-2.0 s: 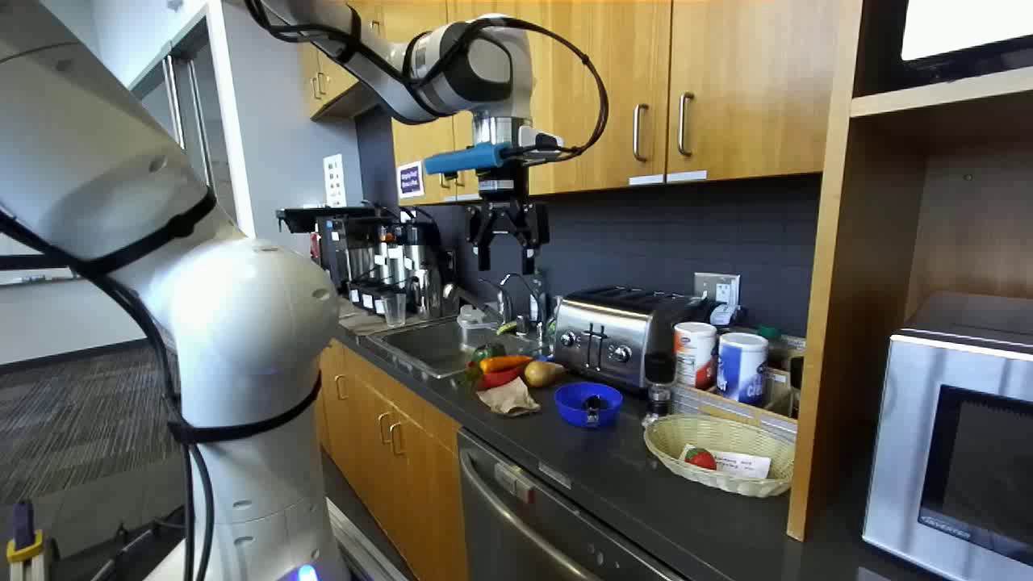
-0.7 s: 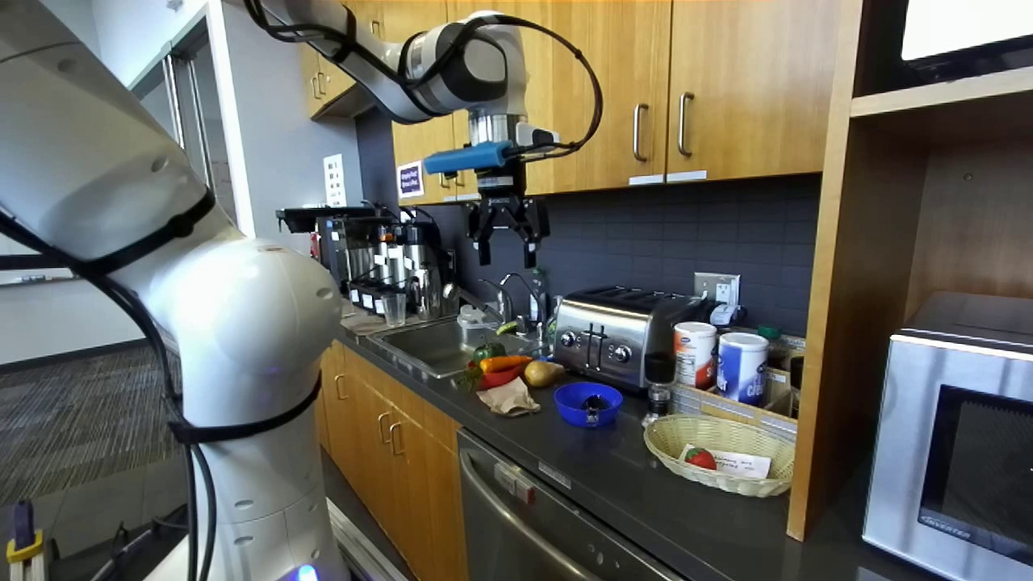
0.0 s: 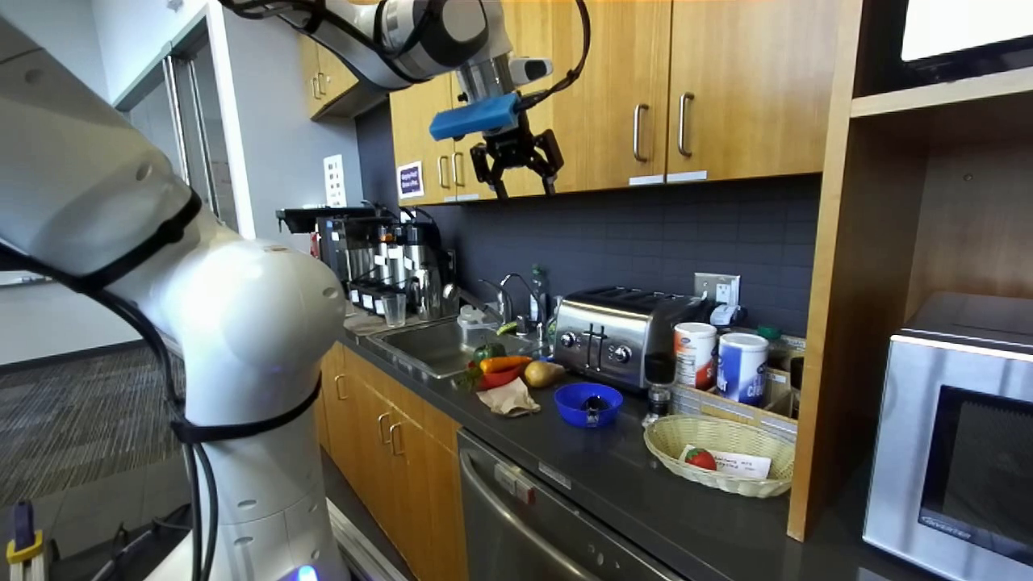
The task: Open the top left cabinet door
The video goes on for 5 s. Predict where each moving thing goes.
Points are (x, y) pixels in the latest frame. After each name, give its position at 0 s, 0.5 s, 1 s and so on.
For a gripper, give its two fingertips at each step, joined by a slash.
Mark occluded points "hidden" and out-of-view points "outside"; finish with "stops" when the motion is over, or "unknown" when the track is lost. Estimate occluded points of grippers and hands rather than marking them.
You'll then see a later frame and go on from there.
gripper: (551, 198)/(507, 203) (558, 166)/(514, 171) (560, 152)/(518, 158) (584, 131)/(541, 136) (598, 139)/(558, 138) (605, 138)/(566, 135) (615, 115)/(576, 113) (623, 130)/(585, 127) (623, 130)/(585, 126) (618, 124)/(581, 119) (629, 107)/(591, 102)

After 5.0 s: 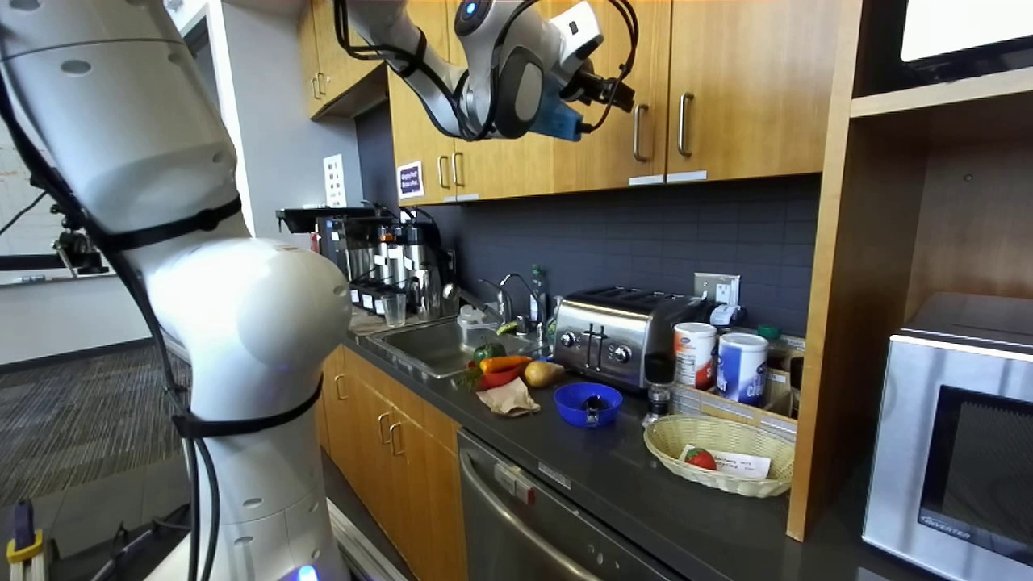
gripper: (629, 107)/(591, 102) (636, 131)/(600, 124) (644, 124)/(607, 118) (656, 138)/(619, 132) (666, 137)/(629, 131) (659, 136)/(639, 133) (646, 135)/(639, 133) (646, 134)/(639, 133) (631, 134)/(624, 134) (593, 157)/(585, 157) (571, 166)/(557, 165)

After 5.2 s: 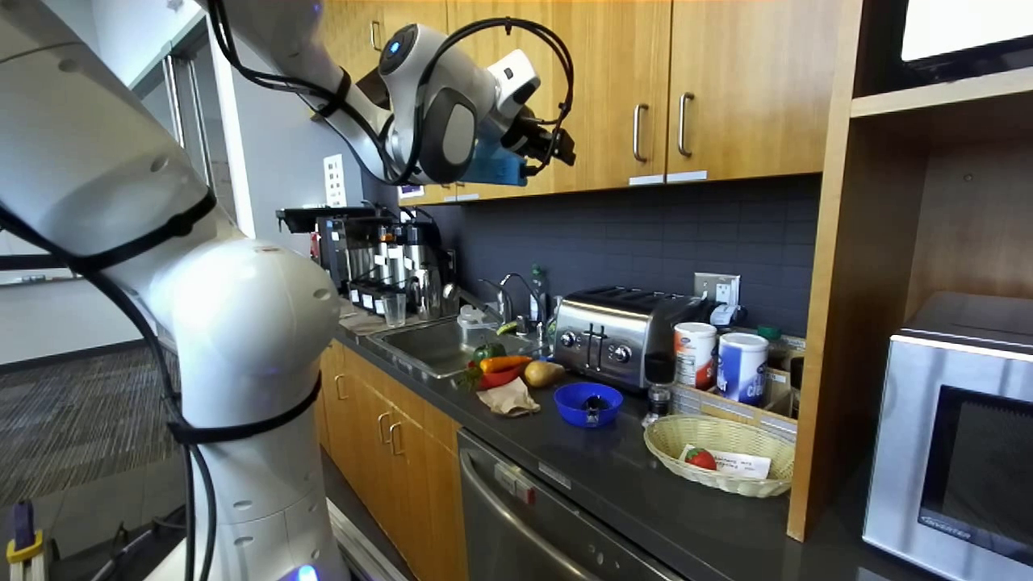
gripper: (571, 161)/(549, 160) (562, 135)/(523, 136) (567, 121)/(528, 123) (581, 125)/(543, 126) (604, 124)/(566, 124) (625, 126)/(586, 127) (634, 127)/(596, 128) (640, 128)/(602, 128) (650, 127)/(611, 128) (652, 126)/(617, 126) (646, 127)/(632, 127)

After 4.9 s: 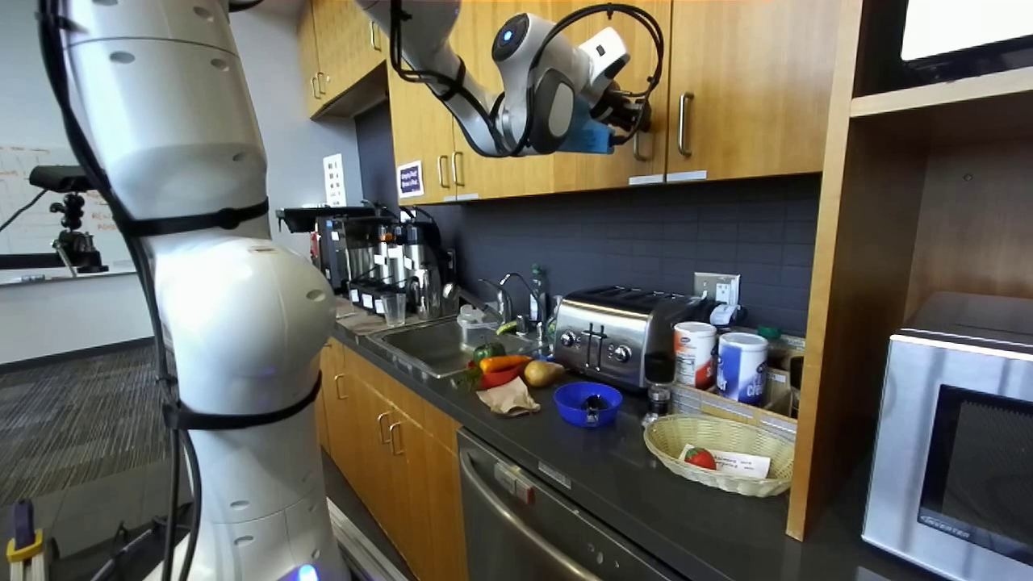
wooden cabinet door: (612, 87) (611, 87) (611, 87) (608, 87) (597, 87) (581, 87) stops
gripper: (645, 127)/(629, 127) (646, 127)/(639, 127) (645, 127)/(639, 127) (637, 126)/(631, 126) (614, 126)/(607, 126) (580, 127)/(573, 128) (561, 136)/(554, 136) (555, 154)/(549, 154) (547, 158)/(547, 158) (550, 159)/(543, 159) (559, 157)/(532, 157)

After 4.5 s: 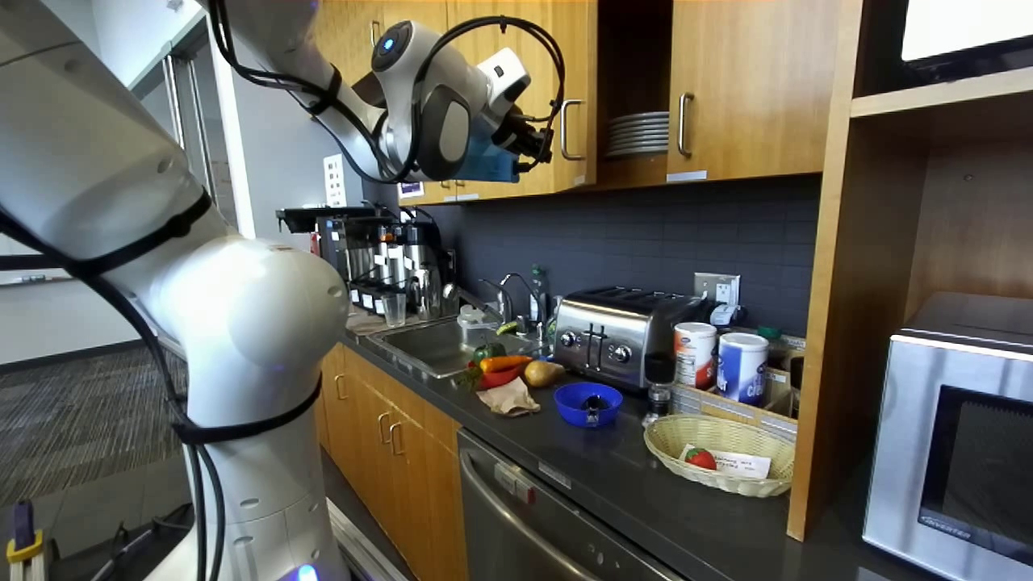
gripper: (549, 159)/(544, 159) (558, 157)/(533, 157) (563, 145)/(524, 146) (561, 137)/(522, 139) (563, 131)/(523, 133) (567, 130)/(527, 131) (571, 131)/(531, 131) (575, 127)/(535, 128) (575, 128)/(540, 128) (572, 129)/(559, 129) (569, 129)/(563, 130)

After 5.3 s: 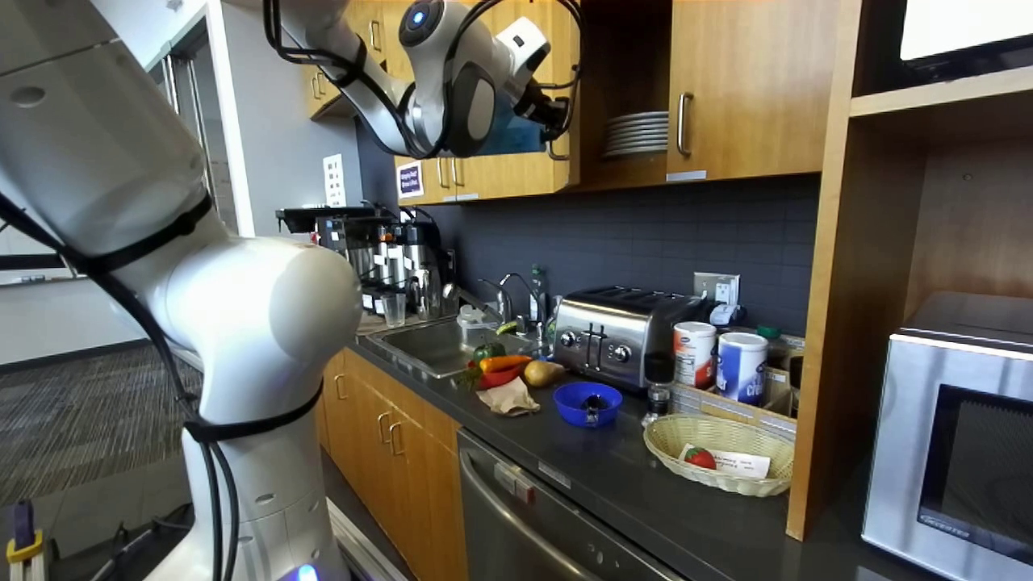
wooden cabinet door: (566, 87) (556, 88) (547, 89) (546, 89) (546, 89) (546, 89) (547, 89) stops
gripper: (559, 130)/(553, 131) (534, 149)/(529, 150) (528, 152)/(522, 153) (526, 153)/(520, 154) (525, 153)/(519, 154) (526, 153)/(520, 154) (526, 152)/(502, 157) (529, 151)/(488, 158) (529, 151)/(488, 157) (534, 151)/(492, 158) (549, 145)/(505, 155)

